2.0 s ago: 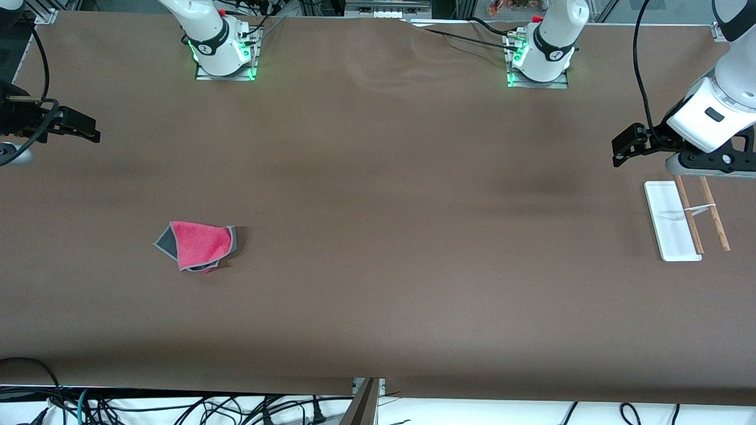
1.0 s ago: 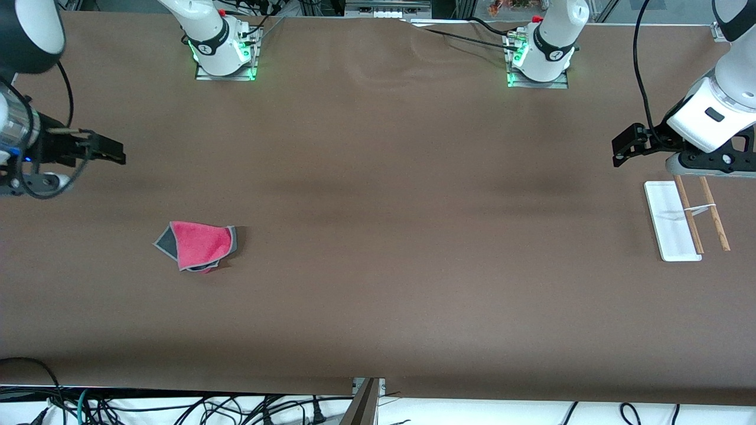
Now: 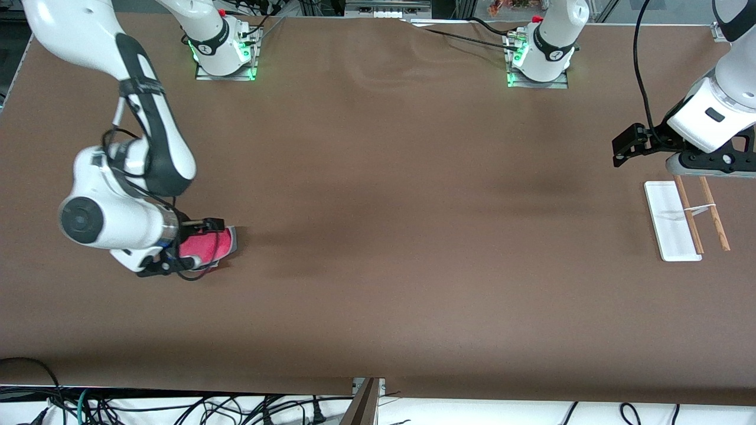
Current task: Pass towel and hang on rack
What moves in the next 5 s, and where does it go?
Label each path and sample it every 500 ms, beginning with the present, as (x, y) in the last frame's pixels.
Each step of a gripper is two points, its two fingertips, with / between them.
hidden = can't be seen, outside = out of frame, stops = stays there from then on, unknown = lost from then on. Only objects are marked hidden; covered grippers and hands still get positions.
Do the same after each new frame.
pink and grey towel: (197, 246) (197, 246) (197, 246) (197, 246) (207, 245) (263, 241) (309, 240) (351, 233) (396, 214) (407, 201) (403, 198)
robot's left gripper: (616, 162)/(664, 165) (617, 162)/(665, 165) (617, 162)/(665, 165) (617, 162)/(665, 165) (617, 162)/(665, 165) (618, 162)/(666, 165) (600, 159)/(645, 163) (550, 158)/(586, 167) (508, 173)/(535, 196) (471, 176)/(491, 209) (446, 184)/(458, 220)
robot's right gripper: (185, 234)/(219, 228) (213, 236)/(244, 231) (221, 232)/(246, 228) (234, 227)/(236, 227) (225, 230)/(225, 230) (252, 222)/(252, 222) (303, 212)/(304, 212) (356, 199)/(357, 199) (405, 174)/(405, 174) (418, 159)/(419, 159) (421, 156)/(421, 155)

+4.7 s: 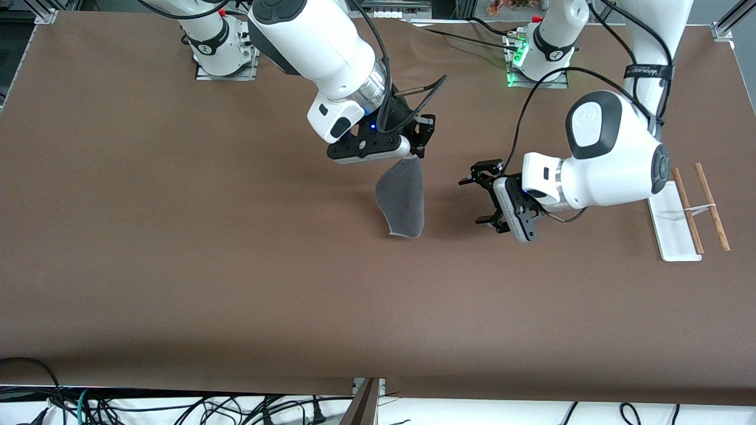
pink and grey towel: (402, 198) (405, 198) (408, 197) (410, 196) (408, 191) (409, 190) (408, 189) (417, 194) (441, 209) (492, 215) (578, 216)
robot's left gripper: (462, 183)/(478, 217) (431, 183)/(443, 218) (428, 195)/(436, 230) (428, 204)/(434, 239) (425, 214)/(429, 248) (408, 210)/(411, 239) (400, 218)/(401, 221) (403, 221)/(403, 222) (438, 229)/(438, 229) (496, 217)/(496, 217) (588, 215)/(588, 216)
robot's right gripper: (420, 155)/(421, 155) (422, 155)/(422, 154) (422, 153)/(423, 153) (421, 154)/(422, 154) (422, 148)/(423, 148) (422, 146)/(423, 146) (422, 146)/(423, 146) (414, 147)/(430, 145) (393, 150)/(438, 143) (319, 186)/(362, 177) (193, 209)/(234, 196)

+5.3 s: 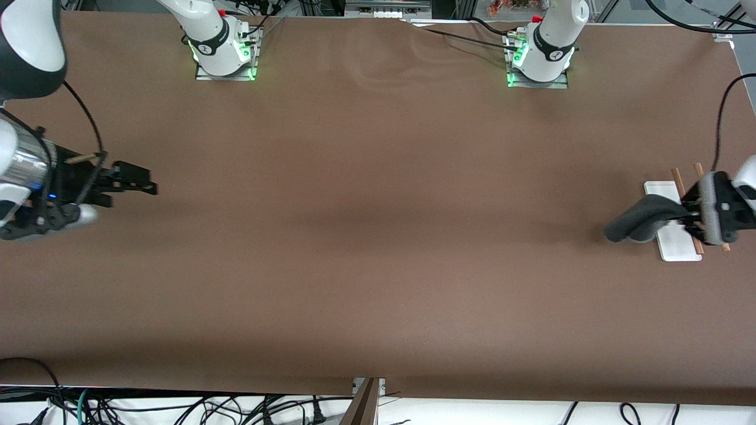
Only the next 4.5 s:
pink and grey towel: (644, 218) (697, 213) stops
robot's left gripper: (663, 217)/(663, 218) (735, 209)/(735, 210) outside (751, 209)/(752, 211) (745, 199)/outside outside outside (725, 179)/outside (664, 165)/(709, 182) (630, 149)/(677, 156)
robot's right gripper: (115, 202)/(157, 191) (44, 176)/(98, 170) (28, 157)/(82, 154) (28, 150)/(81, 144) stops

